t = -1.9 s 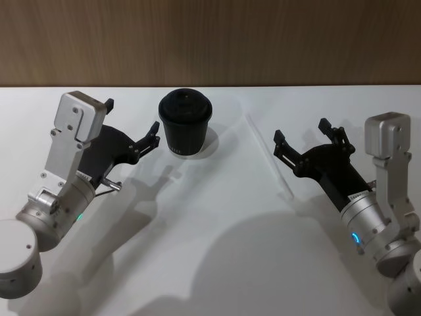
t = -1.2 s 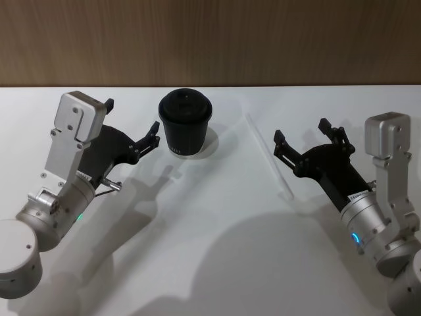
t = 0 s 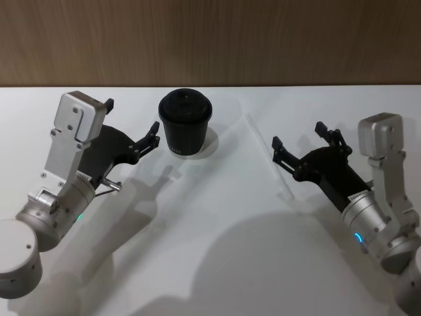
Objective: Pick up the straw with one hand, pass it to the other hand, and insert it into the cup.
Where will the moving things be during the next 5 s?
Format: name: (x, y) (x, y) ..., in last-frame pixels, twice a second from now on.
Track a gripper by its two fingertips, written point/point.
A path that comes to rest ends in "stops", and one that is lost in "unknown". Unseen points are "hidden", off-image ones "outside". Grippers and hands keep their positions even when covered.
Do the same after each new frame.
white straw: (269, 156) (269, 156) (269, 156) (269, 156) (269, 156) (269, 156) (269, 156) (266, 155) (270, 151) (283, 120) (288, 86)
robot's right gripper: (276, 140)/(318, 125) (268, 160)/(305, 141) (267, 169)/(303, 153) (266, 174)/(302, 158) (264, 180)/(300, 162) (266, 181)/(298, 165) (274, 177)/(290, 169) (283, 176)/(285, 174) (287, 170)/(289, 170) (299, 145)/(301, 144) (309, 114)/(310, 113)

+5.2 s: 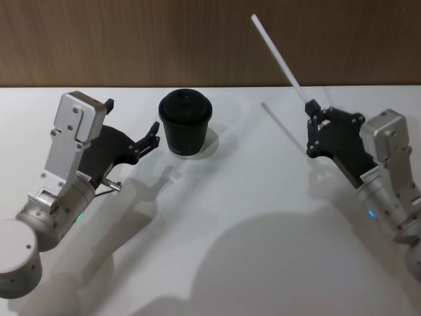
white straw: (290, 72) (282, 51) (281, 48) stops
robot's left gripper: (112, 101)/(155, 124) (112, 101)/(155, 124) (120, 96)/(163, 121) (136, 75)/(180, 102) (157, 46)/(199, 70) (195, 34)/(233, 51) (224, 24)/(258, 33) (238, 18)/(268, 19) (252, 12)/(280, 9) (260, 9)/(285, 5) (267, 7)/(281, 4)
robot's right gripper: (310, 104)/(311, 103) (304, 81)/(306, 80) (302, 75)/(304, 73) stops

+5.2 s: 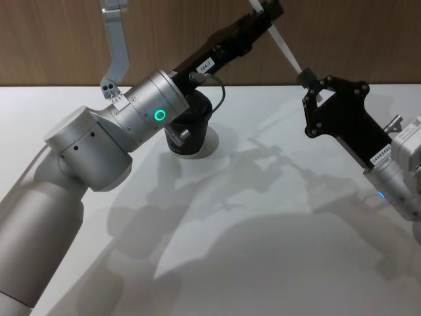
white straw: (283, 45) (283, 45) (282, 45) (283, 42) (286, 34) (273, 34) (256, 36) (239, 38) (214, 38) (199, 25) (181, 18)
robot's left gripper: (269, 7)/(278, 5) (270, 8)/(272, 8) (270, 8)/(272, 8) (270, 8)/(271, 8) outside outside outside outside outside outside outside
robot's right gripper: (302, 72)/(304, 70) (301, 72)/(304, 70) (289, 78)/(311, 58) (279, 87)/(322, 50) stops

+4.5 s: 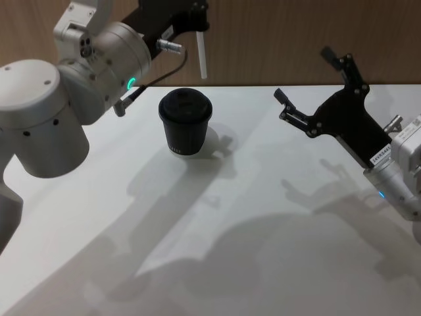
white straw: (199, 25) (181, 18) (179, 26) (177, 33) (177, 38) (178, 41) (180, 41) (180, 42) (181, 44) (182, 47) (182, 86)
robot's left gripper: outside outside outside outside (175, 2)/(177, 3) (178, 8)/(180, 9) (180, 8)/(182, 9) (181, 8)/(183, 9) (181, 10)/(183, 11) (179, 12)/(187, 13) (170, 10)/(199, 14)

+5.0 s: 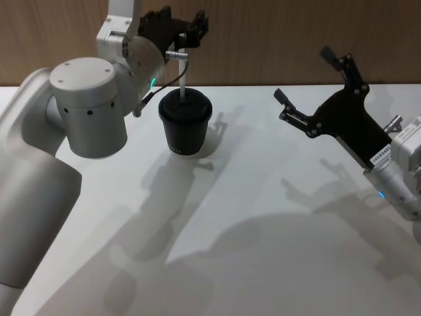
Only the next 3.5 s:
robot's left gripper: (170, 10)/(199, 14) (162, 9)/(210, 17) (172, 7)/(219, 15) (173, 5)/(218, 15) (182, 11)/(224, 24) (186, 15)/(227, 29) stops
robot's right gripper: (278, 89)/(324, 49) (278, 87)/(324, 46) (276, 73)/(322, 39) (272, 65)/(317, 41) (271, 68)/(315, 49) (271, 70)/(314, 53) stops

